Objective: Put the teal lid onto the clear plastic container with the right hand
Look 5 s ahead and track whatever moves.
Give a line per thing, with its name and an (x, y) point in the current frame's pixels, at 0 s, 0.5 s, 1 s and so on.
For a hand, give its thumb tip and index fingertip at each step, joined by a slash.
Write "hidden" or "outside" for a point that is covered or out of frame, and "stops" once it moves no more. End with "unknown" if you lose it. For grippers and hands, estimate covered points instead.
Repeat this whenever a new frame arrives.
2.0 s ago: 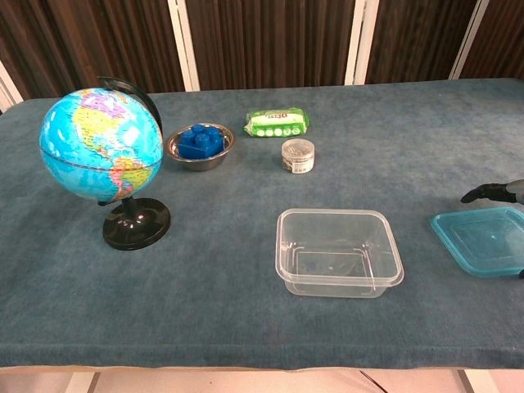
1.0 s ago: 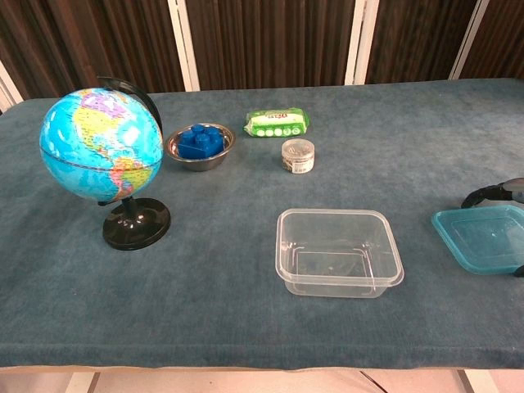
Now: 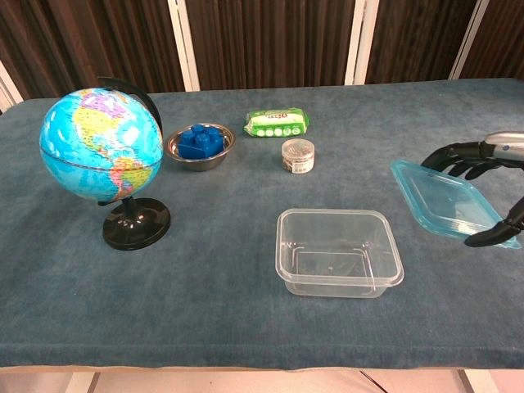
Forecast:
teal plastic lid: (453, 204) (386, 196) (350, 207) (346, 221) (346, 223) (353, 220) (352, 222) (356, 222) (355, 228) (355, 227) (344, 224)
right robot hand: (465, 242)/(421, 168) (394, 232)/(365, 160) (353, 245)/(333, 168) (346, 260)/(332, 180) (346, 262)/(332, 183) (353, 259)/(338, 181) (352, 261)/(337, 183) (356, 260)/(341, 184) (355, 266)/(339, 191) (356, 266)/(339, 189) (344, 263)/(329, 186)

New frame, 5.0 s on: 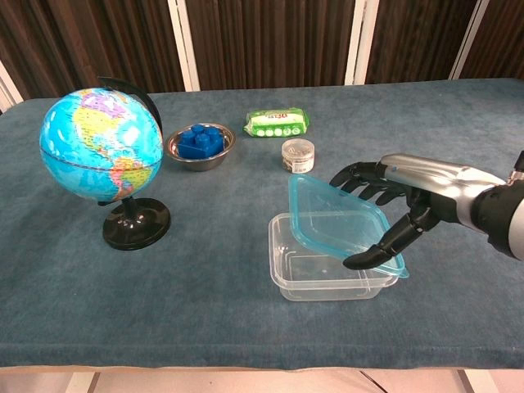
teal plastic lid: (344, 224) (337, 228) (330, 233) (330, 241) (329, 244) (329, 246) (328, 246) (332, 246) (334, 247) stops
right robot hand: (344, 263)/(329, 186) (337, 269)/(321, 189) (331, 274)/(314, 195) (330, 281)/(315, 213) (328, 285)/(315, 222) (328, 287)/(314, 224) (327, 287)/(313, 225) (335, 288)/(317, 225) (341, 290)/(318, 227) (345, 291)/(318, 226) (350, 294)/(320, 225)

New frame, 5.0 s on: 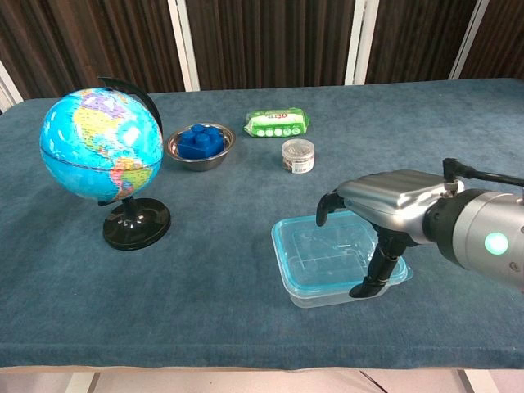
right robot hand: (350, 294)/(320, 225) (362, 297)/(312, 203) (359, 290)/(303, 192) (324, 265)/(300, 218) (320, 265)/(300, 222) (325, 272)/(303, 226) (322, 270)/(304, 228) (321, 273)/(302, 228) stops

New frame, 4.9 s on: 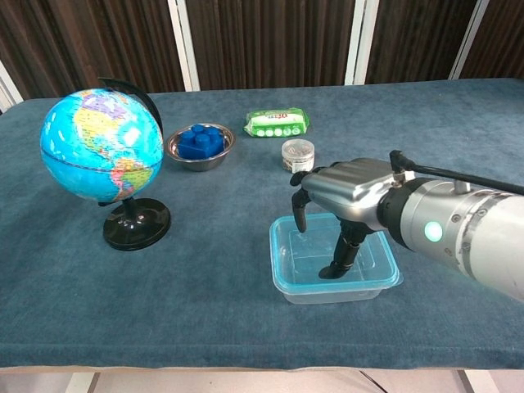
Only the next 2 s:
right robot hand: (319, 274)/(301, 232) (318, 275)/(301, 233) (369, 234)/(328, 158) (400, 210)/(345, 114) outside

